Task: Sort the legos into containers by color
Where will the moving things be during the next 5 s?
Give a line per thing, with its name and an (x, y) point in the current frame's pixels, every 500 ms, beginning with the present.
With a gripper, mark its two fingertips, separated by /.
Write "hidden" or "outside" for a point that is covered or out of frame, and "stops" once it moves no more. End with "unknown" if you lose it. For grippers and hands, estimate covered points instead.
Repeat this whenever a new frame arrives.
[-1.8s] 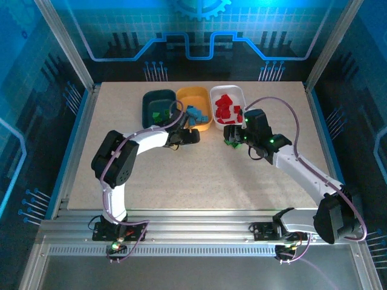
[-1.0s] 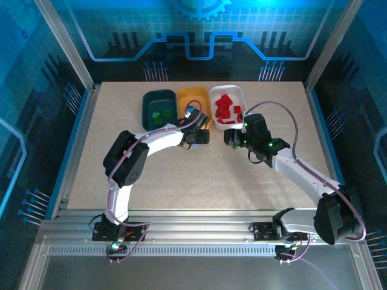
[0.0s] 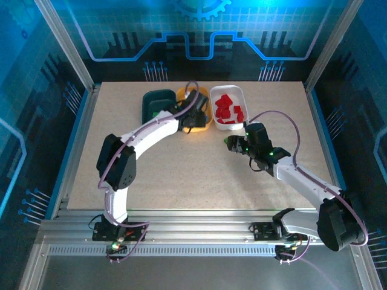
robot's left gripper: (194, 120)/(200, 121) (190, 115)/(196, 114) (190, 111)/(208, 110) (168, 126)/(187, 121) (150, 165)/(168, 158) (148, 168)/(166, 161) (146, 168)/(164, 161) (133, 173)/(150, 161) (137, 176)/(153, 164) (140, 174)/(155, 162) (153, 178)/(168, 167)
robot's right gripper: (232, 139)/(247, 140) (233, 140)/(248, 141) (232, 141)/(248, 142) (231, 145)/(246, 147) (232, 141)/(243, 143) (231, 142)/(239, 143) (222, 143)/(229, 144) (181, 127)/(189, 125) (163, 116)/(170, 113) (164, 118)/(177, 113) (221, 136)/(238, 137)

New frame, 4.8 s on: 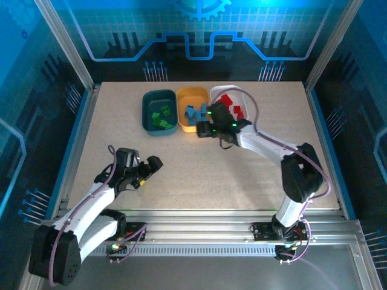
green lego brick: hidden hidden (229, 140) hidden hidden (167, 119) hidden hidden hidden (169, 119) (169, 119)
robot's left gripper: (146, 177)/(160, 164) (158, 178)/(173, 168) (158, 178)/(173, 167) (158, 178)/(173, 167) (157, 178)/(172, 167) (136, 175)/(148, 159) (139, 174)/(150, 158) (133, 153)/(145, 139) (120, 143)/(138, 134) (122, 148)/(143, 147) (120, 133)/(141, 131)
robot's right gripper: (200, 129)/(217, 127) (223, 135)/(239, 137) (222, 136)/(236, 137) (220, 140)/(231, 140) (220, 140)/(227, 139) (174, 124)/(182, 121) (158, 115)/(172, 110) (181, 125)/(201, 115) (214, 131)/(238, 119) (247, 142)/(268, 136) (249, 137)/(269, 134)

